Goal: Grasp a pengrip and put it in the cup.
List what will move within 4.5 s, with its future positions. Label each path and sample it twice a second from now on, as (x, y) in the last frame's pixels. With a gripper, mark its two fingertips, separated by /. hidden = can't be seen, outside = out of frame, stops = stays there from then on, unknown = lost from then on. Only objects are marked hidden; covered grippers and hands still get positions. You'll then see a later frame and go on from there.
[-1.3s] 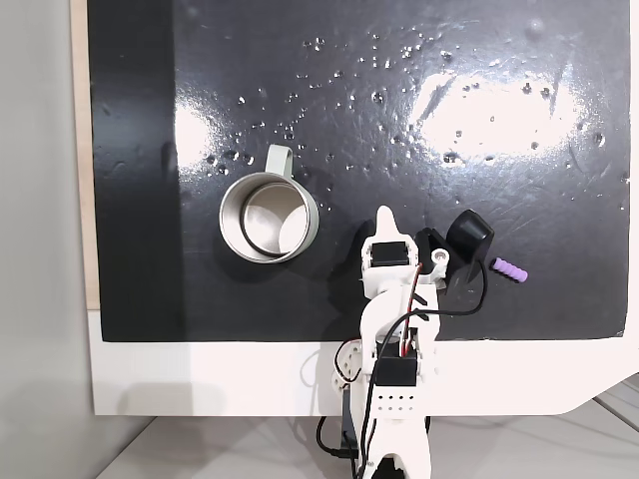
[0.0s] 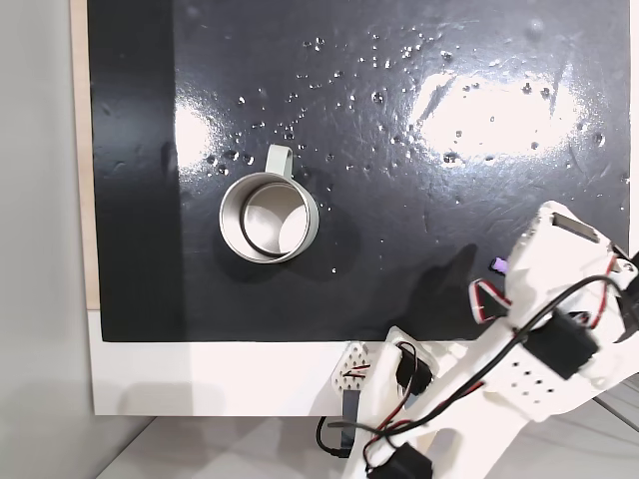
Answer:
purple pen grip: (509, 269) (509, 269) (509, 269) (509, 269) (508, 274) (506, 285) (497, 278) (487, 255) hidden hidden
gripper: (538, 221)/(545, 211) (532, 256)/(551, 220) (485, 300)/(495, 265) (506, 306)/(517, 268) (506, 300)/(515, 262) (500, 298)/(505, 270) (495, 298)/(495, 297) (462, 234)/(462, 233) (349, 201)/(348, 200) (279, 228)/(278, 227)

